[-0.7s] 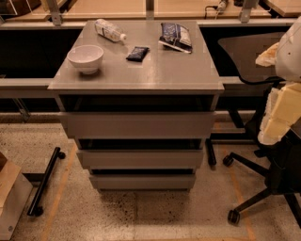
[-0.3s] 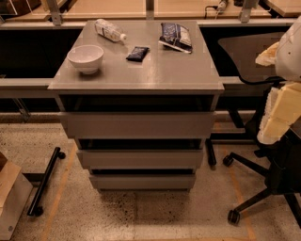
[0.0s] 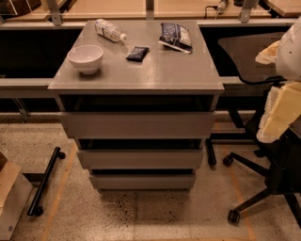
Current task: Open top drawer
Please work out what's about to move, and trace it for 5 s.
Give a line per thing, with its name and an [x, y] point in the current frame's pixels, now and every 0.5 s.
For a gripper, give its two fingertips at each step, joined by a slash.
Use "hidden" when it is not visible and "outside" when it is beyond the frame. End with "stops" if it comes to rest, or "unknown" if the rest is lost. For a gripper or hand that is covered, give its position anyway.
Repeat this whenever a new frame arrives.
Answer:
robot gripper: [256, 59]/[264, 139] [248, 67]/[254, 142] [240, 74]/[243, 143] [232, 79]/[233, 144] [224, 85]/[222, 145] [209, 93]/[206, 148] [201, 101]/[197, 149] [195, 106]/[190, 148] [192, 105]/[187, 143] [190, 106]/[185, 140] [188, 114]/[185, 136]

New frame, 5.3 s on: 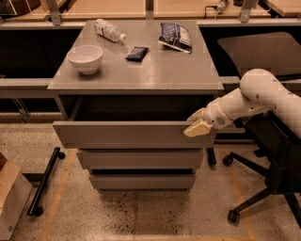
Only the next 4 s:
gray top drawer: [136, 123] [136, 126] [136, 126] [136, 125] [135, 129] [135, 129] [135, 131] [135, 135] [135, 139]
robot gripper: [188, 120]/[186, 133] [186, 126]/[185, 136] [187, 125]/[184, 143] [190, 119]/[182, 150] [191, 124]/[182, 155] [189, 125]/[181, 156] [190, 129]/[182, 159] [192, 135]/[184, 164] [195, 141]/[186, 169]

